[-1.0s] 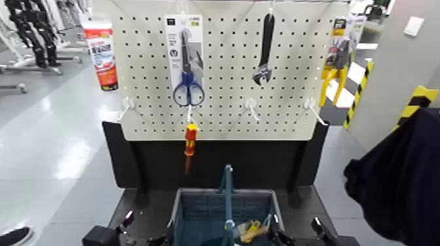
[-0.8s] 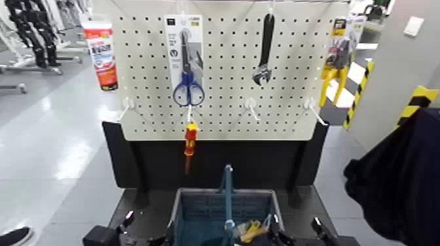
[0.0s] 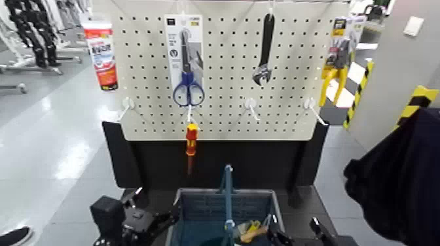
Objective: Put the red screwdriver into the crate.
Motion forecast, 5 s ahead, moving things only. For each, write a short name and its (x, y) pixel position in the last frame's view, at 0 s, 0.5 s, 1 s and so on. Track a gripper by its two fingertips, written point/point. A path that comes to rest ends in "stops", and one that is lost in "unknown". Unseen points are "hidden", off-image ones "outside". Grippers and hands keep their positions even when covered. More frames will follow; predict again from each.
red and yellow screwdriver: (191, 146) (192, 146) (192, 146) (190, 146) (190, 146) (193, 146) (194, 146) (195, 146) (195, 147) (194, 151) (193, 165)
robot's left gripper: (142, 193)/(178, 203) (148, 172)/(182, 183) (160, 151)/(190, 166) (172, 140)/(199, 156) (180, 138)/(205, 153) (191, 138)/(203, 145) (196, 139)/(200, 141) (199, 136)/(202, 138) (202, 136)/(206, 138) (202, 138)/(205, 140) (197, 156)/(201, 158)

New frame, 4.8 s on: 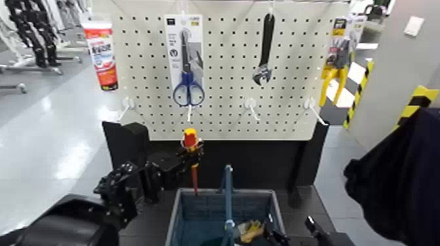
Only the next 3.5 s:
red and yellow screwdriver: (192, 157) (195, 177) (202, 198) (203, 211) (204, 223) (204, 233) stops
robot's left gripper: (197, 148)/(201, 149) (199, 169)/(203, 170) (207, 192)/(210, 193) (213, 204)/(221, 205) (205, 195)/(224, 200) (187, 177)/(210, 183) (155, 172)/(184, 179) (132, 191)/(166, 196)

